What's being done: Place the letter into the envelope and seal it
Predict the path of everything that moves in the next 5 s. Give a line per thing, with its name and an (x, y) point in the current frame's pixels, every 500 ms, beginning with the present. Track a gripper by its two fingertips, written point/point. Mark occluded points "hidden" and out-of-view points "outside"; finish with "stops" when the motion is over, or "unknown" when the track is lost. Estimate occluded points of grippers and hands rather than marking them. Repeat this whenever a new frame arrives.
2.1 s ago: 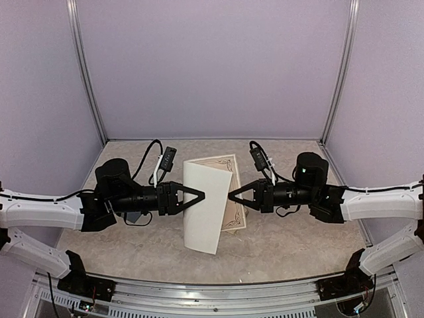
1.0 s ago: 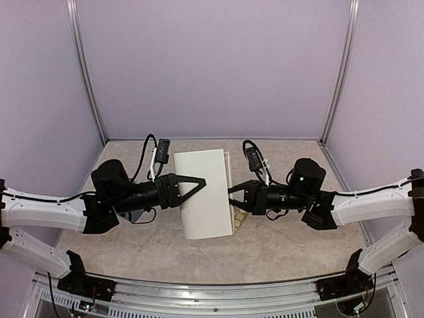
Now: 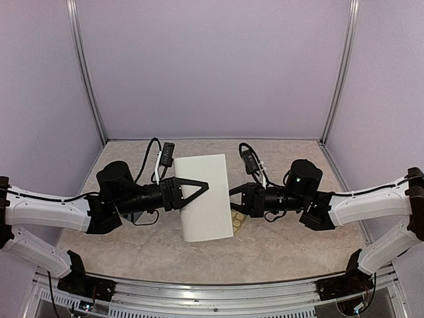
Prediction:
robot's left gripper: (205, 185)/(207, 186) (206, 185)/(208, 186) (207, 185)/(207, 185) (206, 184)/(206, 184) (206, 184)/(206, 185) (204, 183)/(205, 183) (202, 185)/(204, 186) (202, 185)/(204, 186) (202, 185)/(205, 186) (201, 185)/(206, 187) (195, 196)/(195, 201)
robot's right gripper: (217, 199)/(217, 199) (217, 199)/(217, 199) (217, 199)/(217, 198) (231, 193)/(233, 189) (220, 194)/(222, 188) (213, 196)/(216, 193) (213, 198)/(213, 198) (211, 199)/(211, 198) (211, 199)/(211, 199) (211, 199)/(211, 199) (216, 193)/(216, 193)

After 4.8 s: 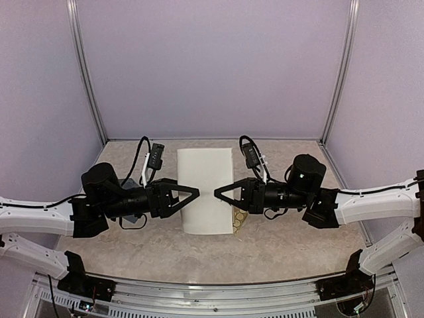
cream letter paper: (206, 191) (207, 190) (206, 190) (208, 191) (210, 190) (212, 188) (212, 191) (211, 196) (210, 200) (209, 205) (209, 208)
robot's left gripper: (196, 187)/(198, 192) (196, 202)/(194, 206) (196, 202)/(195, 204) (197, 203)/(197, 205) (192, 209)/(192, 209) (189, 217)/(189, 218) (188, 221)/(188, 223) (191, 208)/(191, 209) (189, 204)/(189, 205) (186, 198)/(186, 199) (183, 193)/(183, 193)
robot's right gripper: (215, 193)/(215, 193) (217, 192)/(217, 192) (217, 191)/(217, 191) (217, 191)/(217, 191) (221, 191)/(221, 191) (223, 189)/(223, 189) (223, 188)/(223, 188) (222, 197)/(222, 197) (221, 201)/(221, 201) (220, 205)/(220, 205) (220, 207)/(220, 207)

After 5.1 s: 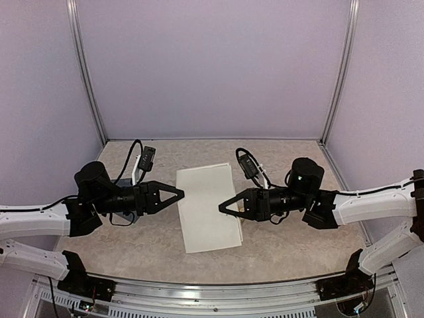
cream letter paper: (209, 209) (209, 209) (208, 209) (210, 209) (211, 208) (215, 216) (211, 219) (203, 225) (202, 223) (207, 227) (209, 241)
robot's left gripper: (183, 192)/(183, 193) (181, 182)/(181, 183) (178, 176)/(177, 178) (191, 195)/(189, 199) (193, 211)/(193, 212) (199, 222)/(199, 222) (198, 216)/(198, 217) (192, 211)/(192, 211) (187, 218)/(187, 218) (191, 226)/(191, 226) (198, 228)/(198, 229)
robot's right gripper: (220, 207)/(220, 207) (219, 209)/(219, 209) (219, 210)/(219, 210) (220, 200)/(220, 200) (226, 190)/(227, 184) (224, 197)/(223, 191) (217, 204)/(217, 204) (204, 224)/(204, 223) (215, 238)/(221, 211) (235, 180)/(246, 168) (210, 222)/(211, 207)

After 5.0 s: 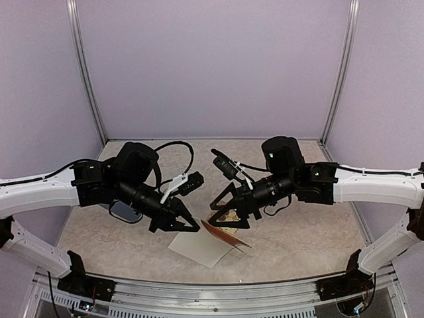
cream letter paper: (209, 241) (206, 248) (203, 249) (201, 244) (199, 243) (197, 244) (197, 244) (197, 240) (195, 242) (195, 246) (199, 251)
robot's left gripper: (198, 228)/(198, 229) (198, 230)/(198, 231) (195, 233)/(195, 234) (195, 224)/(195, 224) (192, 225)/(192, 226) (191, 225)/(191, 228) (185, 232)/(185, 233) (186, 230)/(186, 230) (184, 226)/(184, 226) (185, 235)/(185, 235) (186, 239)/(186, 239)
robot's right gripper: (210, 222)/(211, 207) (203, 235)/(201, 222) (201, 238)/(199, 225) (203, 245)/(201, 233) (201, 244)/(200, 239) (202, 246)/(202, 245) (202, 246)/(201, 244) (198, 245)/(197, 242) (198, 252)/(197, 250) (195, 242)/(195, 236) (194, 226)/(193, 222)

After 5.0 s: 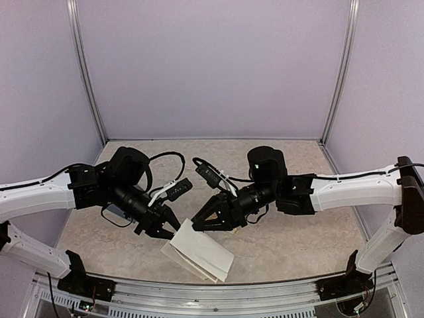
cream letter paper: (199, 252) (180, 254) (190, 250) (200, 247) (205, 242) (206, 237) (206, 235) (203, 237) (203, 239) (202, 239) (197, 244)
robot's left gripper: (186, 238)/(186, 239) (186, 230)/(186, 231) (186, 236)/(186, 236) (186, 237)/(186, 237) (188, 237)/(188, 237) (187, 236)/(187, 237) (188, 235)/(187, 236) (189, 234)/(189, 236) (190, 234)/(190, 234) (190, 230)/(190, 230) (188, 229)/(188, 229)
robot's right gripper: (194, 226)/(193, 223) (192, 234)/(192, 232) (195, 231)/(194, 223) (202, 221)/(201, 210) (212, 219)/(210, 203) (214, 221)/(211, 204) (209, 220)/(209, 219) (208, 221)/(208, 220) (207, 224)/(207, 224) (203, 228)/(203, 228) (192, 240)/(193, 235)

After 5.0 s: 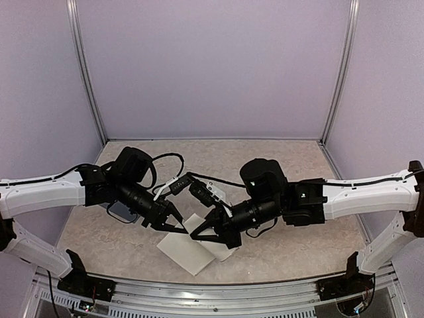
cream letter paper: (197, 244) (201, 241) (203, 242) (199, 251) (196, 257) (193, 256) (190, 249) (190, 251) (189, 251) (189, 248) (190, 244)
robot's left gripper: (189, 229)/(189, 229) (188, 235)/(188, 235) (190, 235)/(190, 235) (192, 235)/(192, 235) (191, 236)/(191, 236) (189, 236)/(189, 236) (188, 230)/(188, 230) (187, 231)/(187, 232) (186, 231)/(186, 231) (181, 215)/(179, 224) (182, 211)/(181, 218)
robot's right gripper: (192, 237)/(192, 236) (222, 203)/(229, 184) (210, 220)/(219, 208) (197, 241)/(198, 226) (193, 243)/(193, 232) (192, 242)/(191, 233) (193, 247)/(193, 241) (194, 249)/(193, 246) (193, 251)/(193, 250) (194, 249)/(194, 249) (195, 243)/(195, 243)

